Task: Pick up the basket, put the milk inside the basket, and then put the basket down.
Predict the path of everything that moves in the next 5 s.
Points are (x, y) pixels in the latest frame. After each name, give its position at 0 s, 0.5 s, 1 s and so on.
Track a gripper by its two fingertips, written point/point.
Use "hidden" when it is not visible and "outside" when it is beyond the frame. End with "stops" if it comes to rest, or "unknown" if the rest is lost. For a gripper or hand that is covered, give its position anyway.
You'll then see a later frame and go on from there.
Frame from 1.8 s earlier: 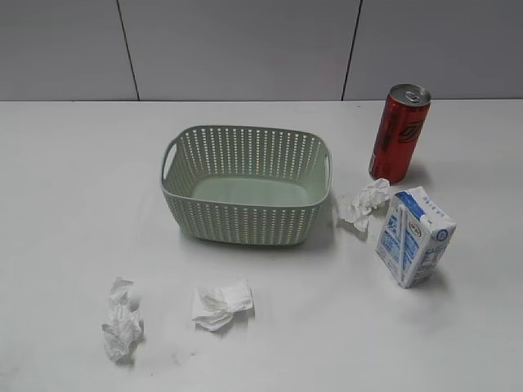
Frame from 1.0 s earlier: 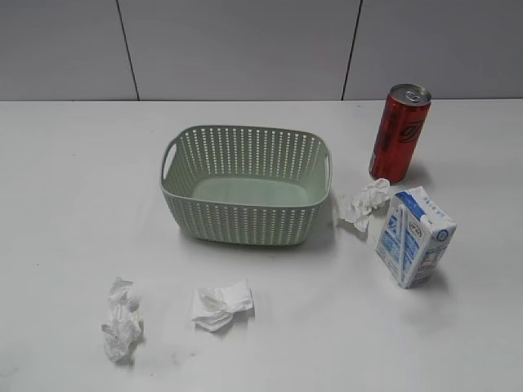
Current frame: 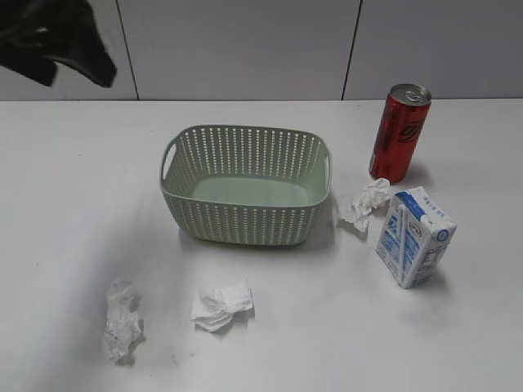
green perforated basket: (246, 185) (246, 185) (241, 187) (235, 187) (221, 153) (213, 143) (210, 142) stops
blue and white milk carton: (415, 237) (415, 237) (415, 237) (415, 237) (415, 237) (415, 237) (415, 237) (415, 237) (415, 237) (417, 236) (425, 180)
robot's left gripper: (53, 80)/(104, 81) (135, 146)/(175, 151) (158, 180)/(189, 182) (174, 178)/(174, 178) (157, 151)/(157, 151) (140, 137)/(140, 137) stops
robot's right gripper: outside outside outside outside outside outside outside (437, 182)/(488, 165) (388, 234)/(432, 220) (396, 242)/(418, 235) (404, 182)/(428, 175)

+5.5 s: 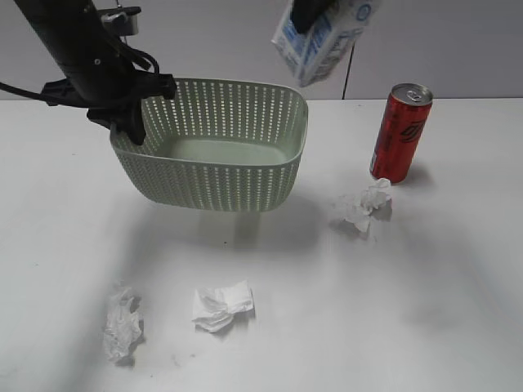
green perforated basket: (210, 145) (212, 141) (211, 145) (212, 147) (215, 146) (217, 145) (220, 149) (223, 168) (228, 183) stops
blue and white milk carton: (325, 29) (272, 119) (262, 130) (258, 135) (261, 132) (264, 130) (266, 133) (266, 154) (267, 170) stops
robot's left gripper: (139, 141)/(139, 141) (141, 138)/(141, 138) (139, 139)/(139, 139) (139, 141)/(139, 141) (148, 142)/(148, 142) (148, 142)/(148, 142) (148, 141)/(148, 141) (155, 163)/(155, 163) (162, 179)/(166, 178) (134, 165)/(180, 159) (62, 81)/(118, 91)
robot's right gripper: (299, 27)/(325, 23) (248, 118)/(270, 113) (226, 135)/(264, 127) outside (442, 111)/(498, 89) outside outside outside stops

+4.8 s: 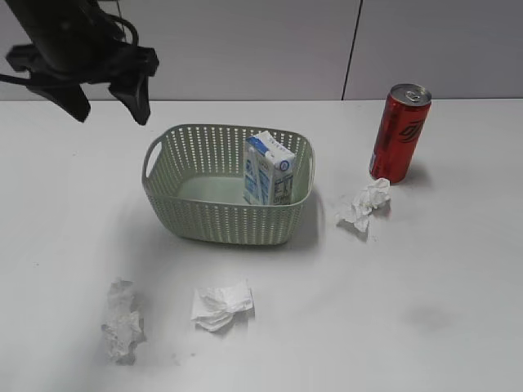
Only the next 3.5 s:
robot's left gripper: (90, 117)/(142, 120) (6, 122)/(67, 140) outside outside outside outside outside outside

